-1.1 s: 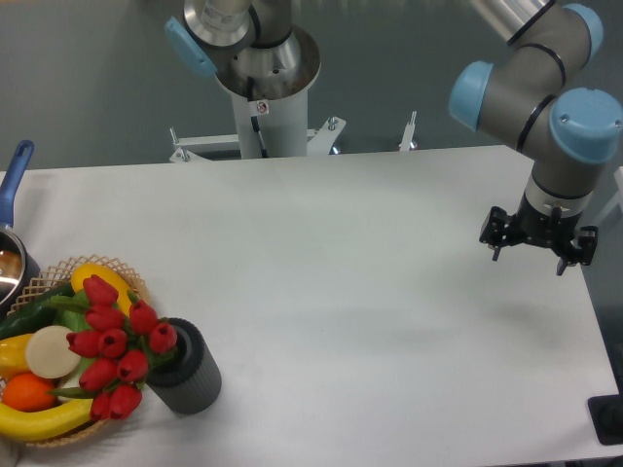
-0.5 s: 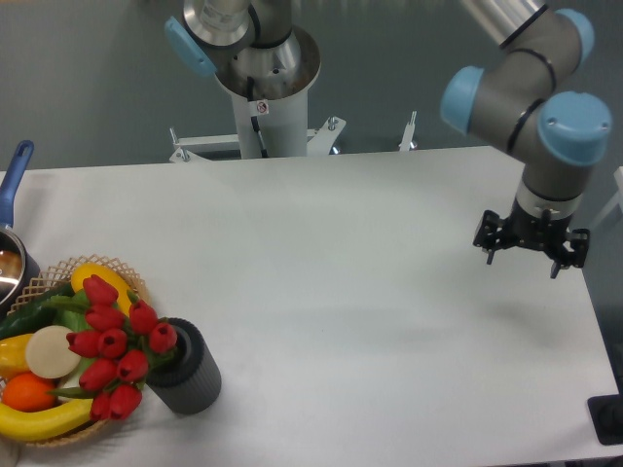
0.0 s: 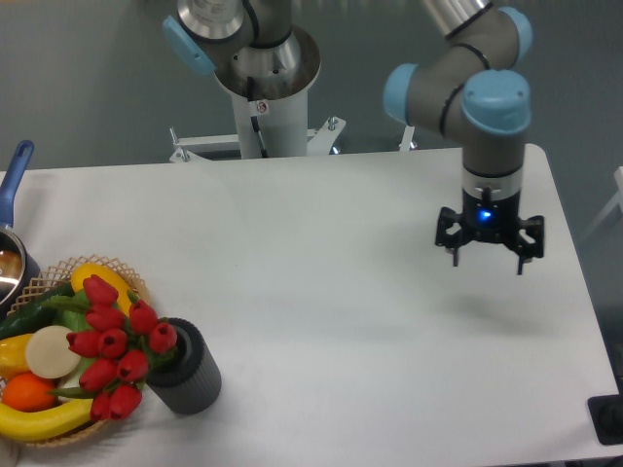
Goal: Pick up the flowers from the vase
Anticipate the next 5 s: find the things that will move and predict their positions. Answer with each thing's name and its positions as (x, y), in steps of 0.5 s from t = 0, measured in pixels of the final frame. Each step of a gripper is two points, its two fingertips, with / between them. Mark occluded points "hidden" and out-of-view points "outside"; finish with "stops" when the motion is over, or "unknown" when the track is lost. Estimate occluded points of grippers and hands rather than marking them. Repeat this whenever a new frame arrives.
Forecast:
red tulip bouquet: (121, 348) (121, 348) (121, 348) (121, 348) (121, 348) (121, 348) (125, 353) (134, 356) (130, 345) (139, 327) (162, 304)
gripper: (513, 268)/(455, 262) (448, 306)/(390, 289) (362, 330)/(305, 298) (261, 346)/(214, 301) (206, 355)/(167, 305) (170, 367)/(136, 315) (148, 361)/(148, 361) (163, 360)/(163, 360) (153, 350)/(153, 350) (140, 326)/(140, 326) (164, 318)/(164, 318)

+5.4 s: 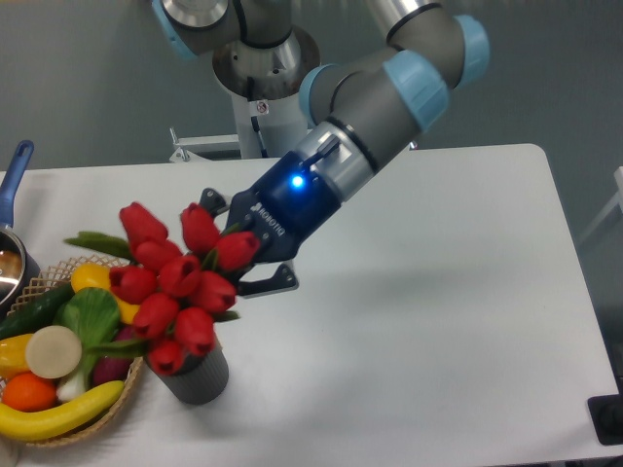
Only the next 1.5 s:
red tulip bouquet: (183, 283) (293, 267) (424, 306) (498, 332)
gripper: (185, 302)/(185, 302) (272, 289)/(272, 289) (428, 326)/(428, 326) (509, 312)/(509, 312)

